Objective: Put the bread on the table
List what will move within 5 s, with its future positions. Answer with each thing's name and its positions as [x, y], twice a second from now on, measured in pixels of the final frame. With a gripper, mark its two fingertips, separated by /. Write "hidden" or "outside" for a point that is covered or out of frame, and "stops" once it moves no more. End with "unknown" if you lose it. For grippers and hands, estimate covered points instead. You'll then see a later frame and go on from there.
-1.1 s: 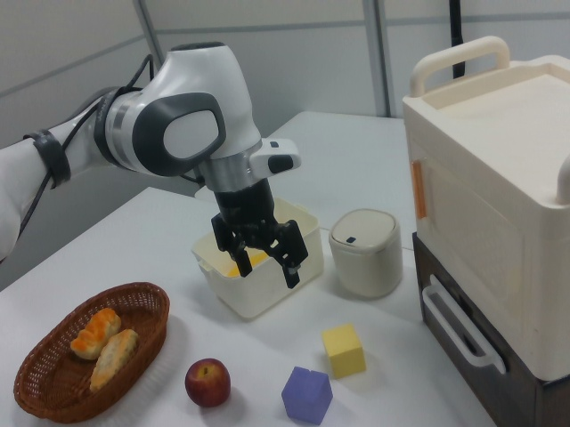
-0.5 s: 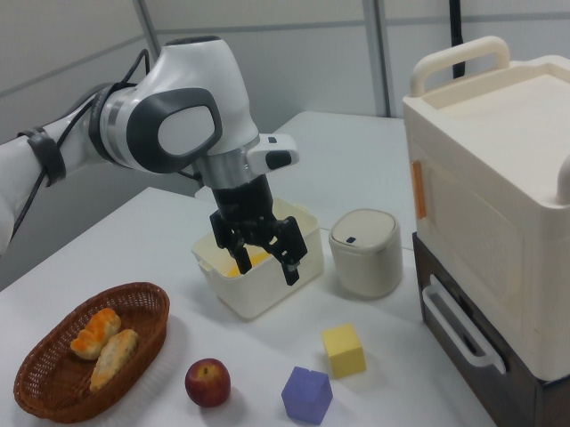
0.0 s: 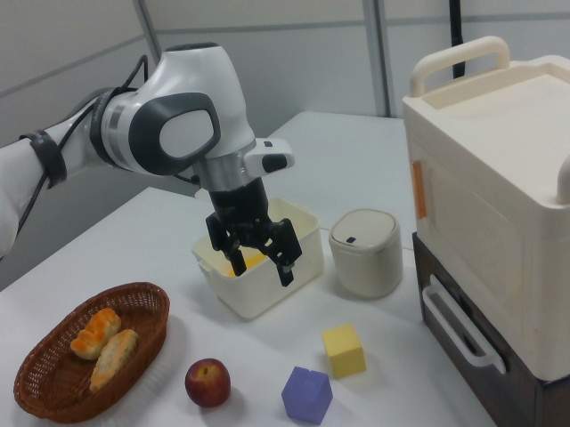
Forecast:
gripper: [287, 282]/[244, 274] [271, 315]/[229, 306] [241, 342]/[199, 334] [226, 351]/[184, 345] [182, 334]/[144, 333] [139, 321]/[106, 319] [123, 327]/[93, 323] [116, 333]/[94, 329] [109, 330]/[108, 330] [110, 306]/[107, 306] [118, 307]/[91, 302]

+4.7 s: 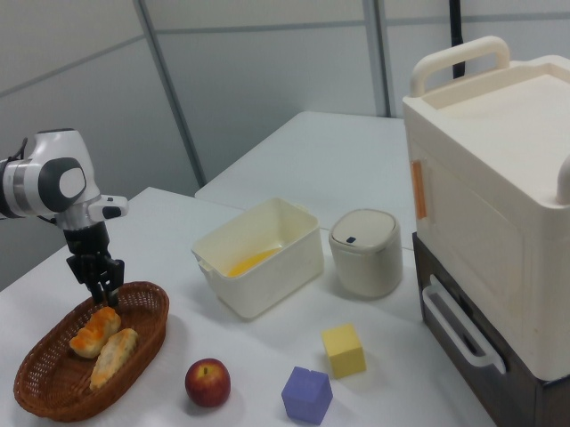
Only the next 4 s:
orange-topped bread roll: [95, 333] [95, 333] [94, 333] [95, 328] [98, 316] [102, 303] [125, 291] [182, 301] [244, 365]
gripper: [114, 305]/[101, 302] [118, 311]/[89, 306] [118, 327]/[89, 323] [113, 327]/[84, 323] [108, 336]/[87, 333] [105, 320]/[98, 318] [122, 287]/[117, 286] [187, 287]/[182, 286] [239, 303]/[221, 299]

